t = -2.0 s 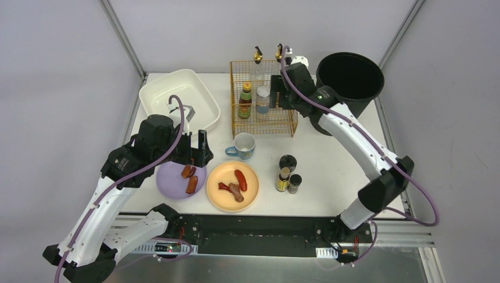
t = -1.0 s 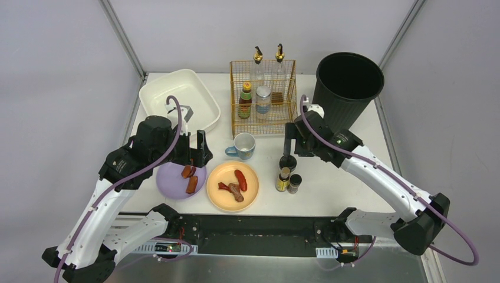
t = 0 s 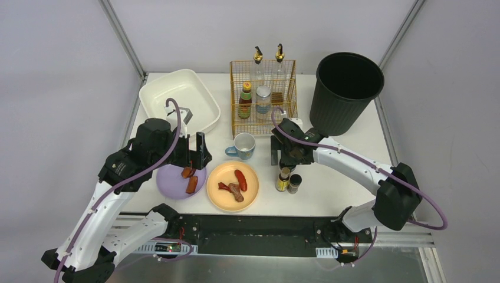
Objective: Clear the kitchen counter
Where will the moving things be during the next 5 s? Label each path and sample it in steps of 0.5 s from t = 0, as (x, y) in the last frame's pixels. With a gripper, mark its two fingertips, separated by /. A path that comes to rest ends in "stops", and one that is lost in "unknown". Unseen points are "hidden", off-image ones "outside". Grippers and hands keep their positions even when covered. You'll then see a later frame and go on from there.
glass jar with black knob lid: (287, 165) (287, 165) (287, 163) (286, 137) (289, 105) (286, 92) (285, 92) (284, 92) (281, 94) (282, 101) (281, 105)
robot's right gripper: (276, 162)/(297, 162) (279, 163)/(295, 162) (280, 159)/(295, 159) (282, 132)/(298, 132) (285, 95)/(301, 96) (282, 84)/(297, 85) (281, 80)/(296, 82) (281, 78)/(296, 80) (278, 76)/(293, 78) (278, 88)/(292, 89) (277, 93)/(291, 94)

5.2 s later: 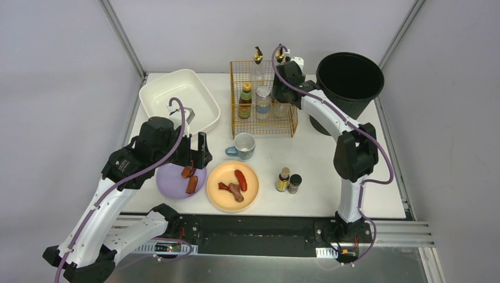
small yellow-label bottle: (283, 180) (283, 180) (283, 180) (283, 180) (283, 180) (283, 180) (283, 180) (283, 180) (281, 175) (274, 154) (269, 121)
robot's right gripper: (278, 94)/(291, 95) (276, 95)/(291, 97) (276, 95)/(293, 97) (283, 93)/(303, 95) (284, 144)/(303, 140) (279, 167)/(298, 163) (276, 172)/(293, 168) (278, 172)/(289, 169) (281, 171)/(288, 170) (273, 146)/(280, 144) (269, 110)/(276, 109)

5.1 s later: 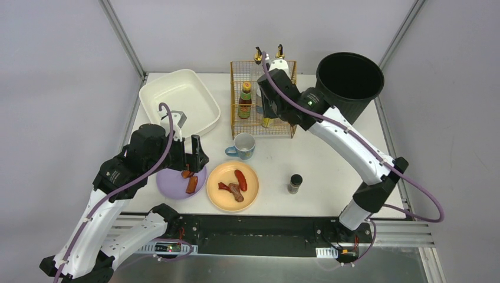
small yellow-label bottle: (268, 116) (256, 111) (254, 115) stops
black-capped spice shaker: (295, 184) (295, 184) (295, 184) (295, 184) (295, 184) (295, 184) (295, 184) (295, 184) (295, 184) (293, 181) (288, 155)
robot's right gripper: (267, 107)/(275, 106) (253, 101)/(260, 100) (252, 105)/(259, 104) (253, 106)/(259, 105) (248, 104)/(263, 104) (265, 111)/(285, 111) (281, 146)/(303, 147) (284, 170)/(306, 170) (288, 178)/(305, 179) (292, 180)/(302, 180) (283, 153)/(293, 153)

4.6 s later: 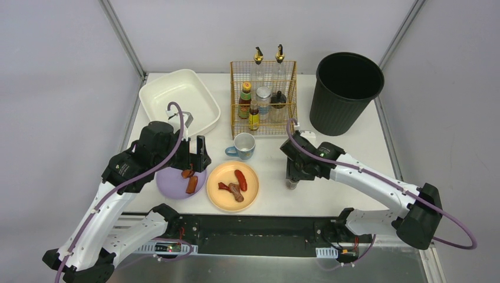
black-capped spice shaker: (292, 180) (286, 148) (279, 118) (273, 110) (271, 112) (269, 115) (267, 118) stops
robot's right gripper: (290, 175)/(300, 176) (283, 145)/(293, 145) (278, 110)/(288, 111) (271, 105)/(280, 105) (267, 110)/(277, 110) (266, 115)/(275, 116) (265, 115)/(275, 116) (264, 110)/(281, 112) (271, 117)/(290, 118) (270, 152)/(288, 154) (259, 174)/(274, 179)

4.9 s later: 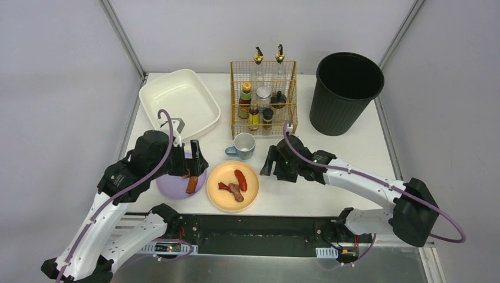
orange plate: (233, 186) (233, 186) (232, 186) (231, 184) (239, 185) (252, 186) (260, 169) (266, 129) (291, 90) (331, 68) (360, 66)
red sausage: (241, 180) (241, 180) (241, 180) (241, 179) (249, 179) (262, 179) (270, 163) (277, 126) (302, 90) (341, 71) (364, 69)
brown meat piece: (236, 192) (236, 192) (235, 192) (234, 190) (242, 191) (255, 192) (262, 177) (266, 139) (288, 100) (325, 77) (349, 75)
small red drumstick: (224, 187) (224, 187) (224, 187) (222, 183) (230, 184) (242, 185) (249, 168) (253, 129) (278, 88) (319, 64) (346, 64)
robot's left gripper: (184, 161)/(207, 163) (183, 163)/(206, 164) (183, 163)/(206, 164) (183, 163)/(207, 165) (183, 163)/(207, 165) (184, 163)/(207, 165) (184, 163)/(208, 165) (187, 166)/(210, 169) (192, 169)/(213, 172) (194, 169)/(216, 172) (196, 169)/(217, 173)
robot's right gripper: (261, 173)/(277, 177) (251, 180)/(264, 184) (249, 184)/(256, 187) (252, 187)/(253, 188) (260, 189)/(260, 189) (275, 188)/(275, 188) (284, 178)/(285, 178) (290, 137)/(290, 137) (312, 105)/(312, 105) (349, 85)/(349, 85) (379, 82)/(379, 82)

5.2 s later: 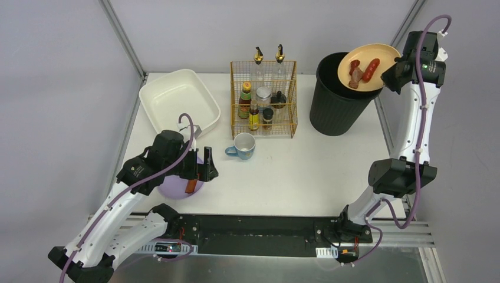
orange plate: (370, 67) (377, 67) (366, 62) (365, 54) (361, 44) (352, 35) (324, 61) (284, 99) (254, 128) (237, 139) (227, 144)
red sausage: (370, 70) (363, 74) (355, 71) hidden hidden hidden hidden hidden hidden hidden hidden
robot's left gripper: (197, 169)/(218, 173) (197, 169)/(218, 173) (197, 169)/(218, 173) (197, 169)/(217, 173) (196, 169)/(217, 173) (197, 169)/(217, 174) (197, 167)/(217, 171) (196, 162)/(216, 164) (193, 156)/(211, 151) (197, 154)/(212, 146) (203, 149)/(209, 146)
robot's right gripper: (388, 83)/(388, 84) (399, 78)/(399, 79) (390, 61)/(390, 62) (376, 49)/(377, 48) (373, 39)/(374, 39) (373, 39)/(374, 39) (353, 66)/(354, 66) (312, 104)/(312, 104) (281, 130)/(282, 130) (261, 138)/(262, 138) (254, 141)/(254, 141)

